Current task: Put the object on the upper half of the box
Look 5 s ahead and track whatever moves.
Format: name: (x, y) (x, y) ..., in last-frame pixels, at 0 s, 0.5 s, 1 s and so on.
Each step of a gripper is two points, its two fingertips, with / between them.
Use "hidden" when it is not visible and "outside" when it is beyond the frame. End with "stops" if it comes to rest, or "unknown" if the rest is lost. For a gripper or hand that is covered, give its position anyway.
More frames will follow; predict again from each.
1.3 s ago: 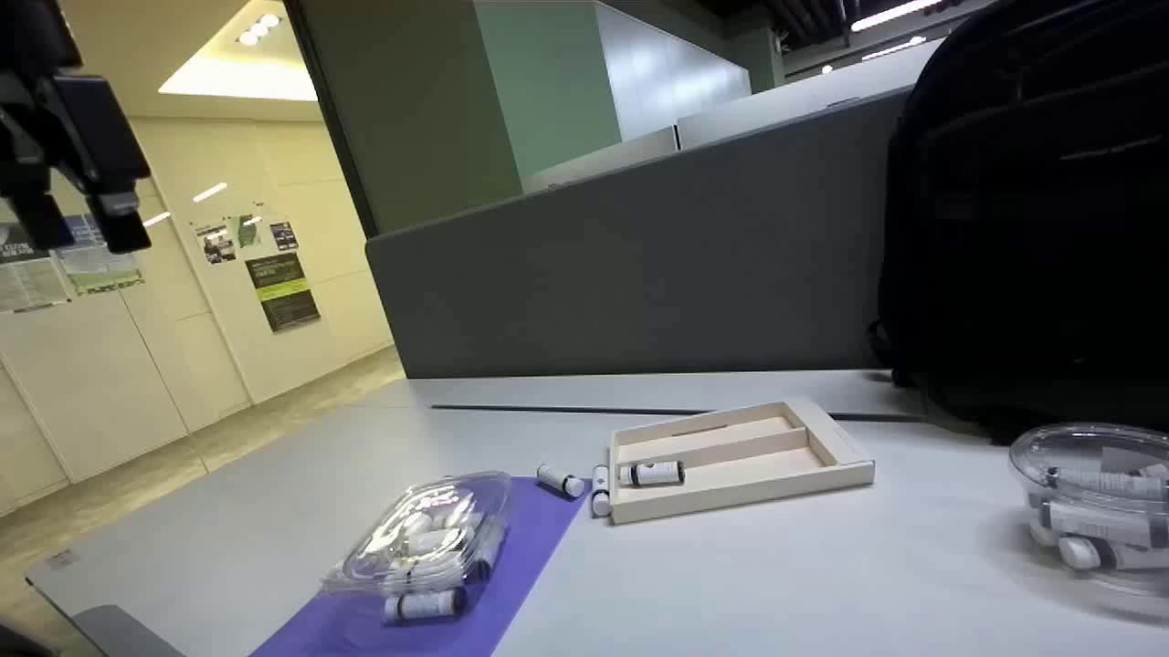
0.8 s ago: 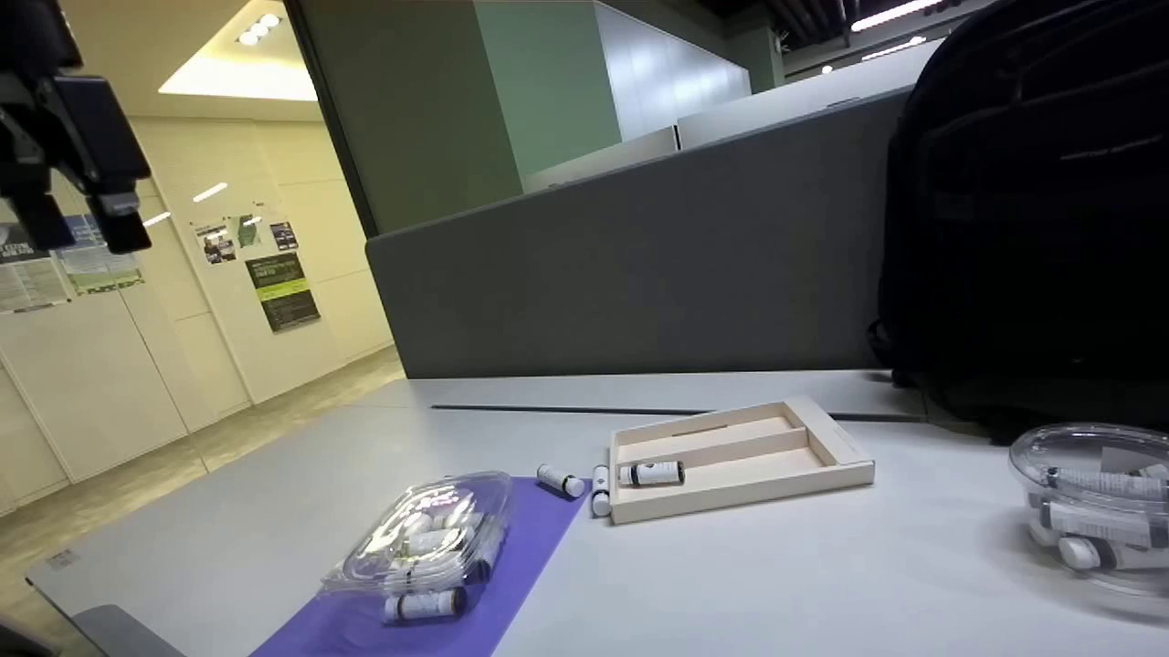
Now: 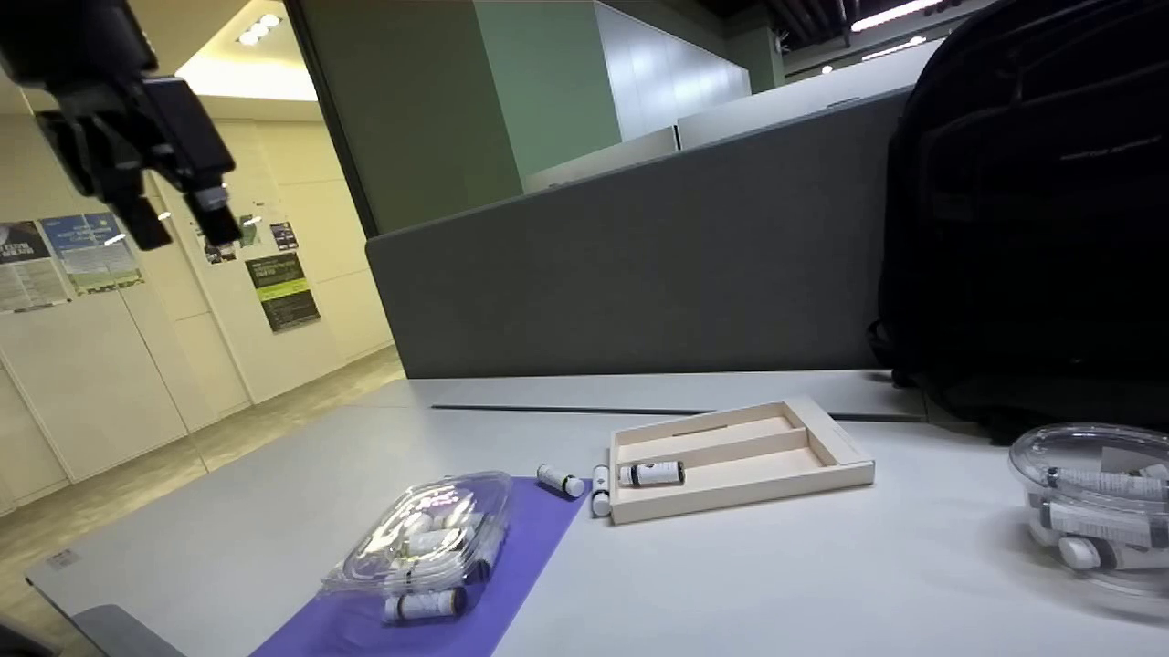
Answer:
gripper: (224, 242)/(158, 246) (415, 274)/(350, 293) (490, 326)/(423, 341) (514, 327)/(448, 341) (570, 354)/(502, 372) (598, 393)/(530, 414) (583, 423)/(520, 446) (581, 443)/(521, 467) (586, 455)/(529, 478) (577, 475)/(552, 486) (578, 466)/(561, 473)

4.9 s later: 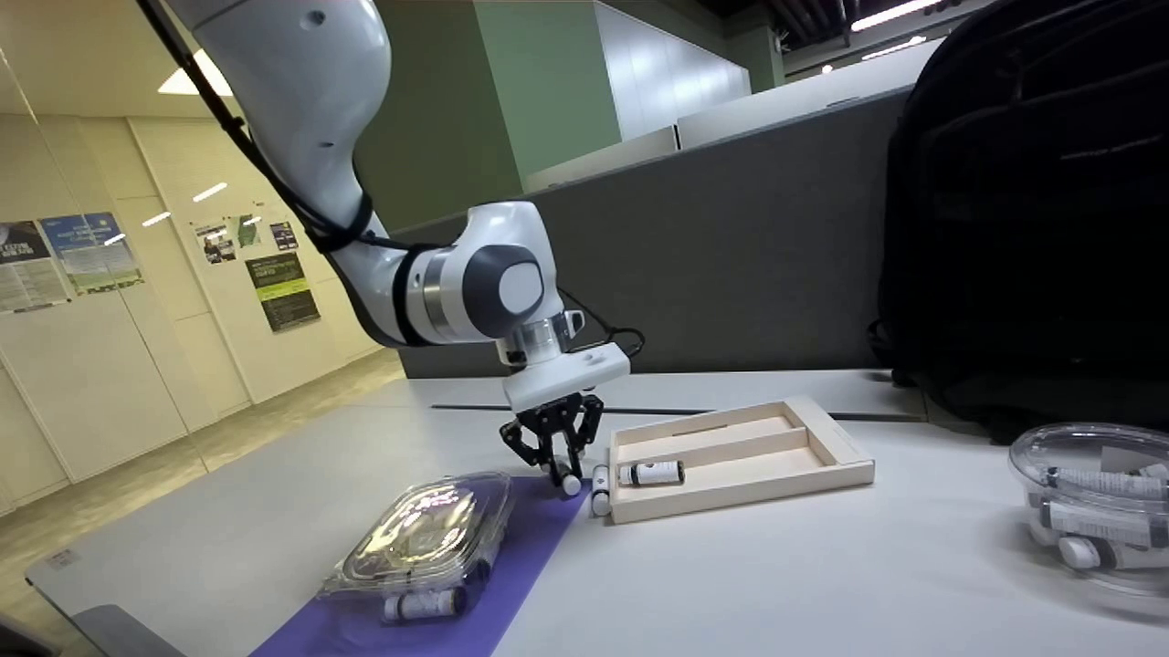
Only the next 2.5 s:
small white bottle with dark cap: (566, 478) (595, 420) (626, 427) (635, 436) (637, 443) (643, 443)
gripper: (575, 475)/(558, 482) (602, 418)/(585, 425) (645, 419)/(626, 424) (645, 446)/(626, 450) (654, 432)/(617, 437) (656, 377)/(593, 389)

